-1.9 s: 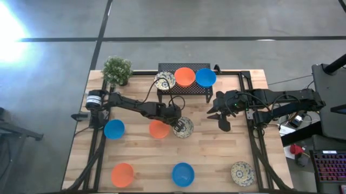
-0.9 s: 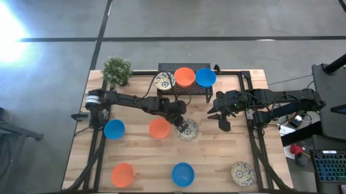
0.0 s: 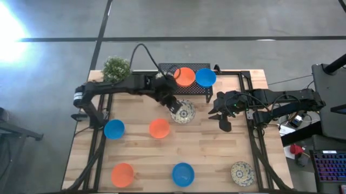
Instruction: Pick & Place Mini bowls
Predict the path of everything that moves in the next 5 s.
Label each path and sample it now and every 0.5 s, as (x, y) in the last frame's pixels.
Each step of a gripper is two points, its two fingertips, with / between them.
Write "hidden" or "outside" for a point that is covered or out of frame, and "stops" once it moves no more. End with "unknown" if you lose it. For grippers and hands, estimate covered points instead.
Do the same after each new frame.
patterned ceramic bowl: (183, 112) (173, 89) (166, 78) stops
robot's left gripper: (177, 103)/(177, 103) (166, 84)/(166, 84) (157, 71)/(157, 71) (158, 73)/(158, 73) (158, 73)/(158, 74) (158, 74)/(158, 74) (158, 75)/(158, 75) (157, 75)/(159, 76) (158, 75)/(161, 76) (157, 73)/(159, 74) (158, 71)/(161, 73)

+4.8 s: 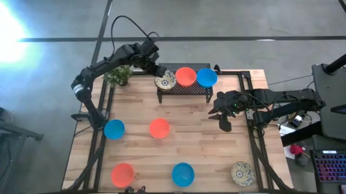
robot's left gripper: (157, 73)/(160, 74) (158, 71)/(161, 73) (156, 71)/(159, 73) (158, 64)/(161, 66) (158, 69)/(160, 71) (161, 98)/(161, 98) (161, 114)/(161, 114) (167, 123)/(167, 123) stops
robot's right gripper: (209, 118)/(208, 114) (209, 118)/(209, 114) (209, 118)/(209, 114) (209, 118)/(208, 114) (211, 115)/(211, 114) (216, 113)/(216, 113) (228, 128)/(228, 128) (237, 138)/(237, 138) (243, 152)/(243, 152) (242, 155)/(242, 155) (240, 157)/(239, 154)

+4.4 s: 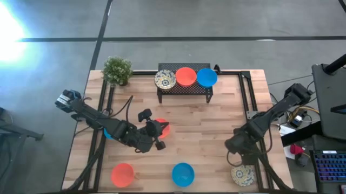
patterned ceramic bowl: (243, 174) (243, 174) (243, 174) (243, 174) (243, 174) (243, 174) (241, 175) (240, 174) (230, 164) (214, 150) (199, 136)
robot's right gripper: (242, 155)/(242, 155) (241, 156)/(241, 153) (238, 162)/(236, 157) (237, 163)/(235, 159) (236, 166)/(234, 162) (235, 167)/(233, 163) (234, 166)/(234, 166) (234, 165)/(234, 165) (226, 155)/(226, 155) (211, 130)/(211, 130) (200, 122)/(200, 122)

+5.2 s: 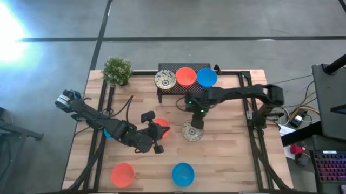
robot's left gripper: (170, 128)/(170, 128) (170, 130)/(170, 130) (170, 130)/(170, 130) (170, 130)/(170, 130) (170, 130)/(170, 130) (170, 130)/(170, 130) (170, 130)/(170, 130) (170, 127)/(170, 127) (173, 121)/(174, 124) (177, 118)/(179, 121) (177, 119)/(179, 121)
robot's right gripper: (193, 122)/(193, 122) (189, 123)/(189, 123) (189, 122)/(189, 121) (189, 122)/(189, 122) (189, 123)/(189, 122) (191, 124)/(191, 120) (192, 119)/(192, 116) (207, 116)/(207, 111) (217, 115)/(217, 111) (220, 114)/(220, 110) (220, 114)/(219, 110)

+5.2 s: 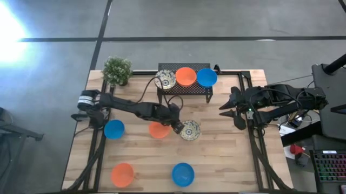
patterned ceramic bowl: (190, 130) (190, 130) (190, 130) (190, 130) (190, 130) (189, 131) (189, 128) (190, 126) (189, 115) (178, 88) (167, 76)
robot's left gripper: (179, 120)/(181, 122) (180, 120)/(182, 122) (182, 120)/(184, 122) (182, 120)/(185, 122) (184, 124)/(186, 126) (184, 125)/(185, 126) (185, 125)/(185, 125) (188, 122)/(188, 122) (186, 107)/(186, 107) (173, 81)/(173, 81) (161, 68)/(161, 69)

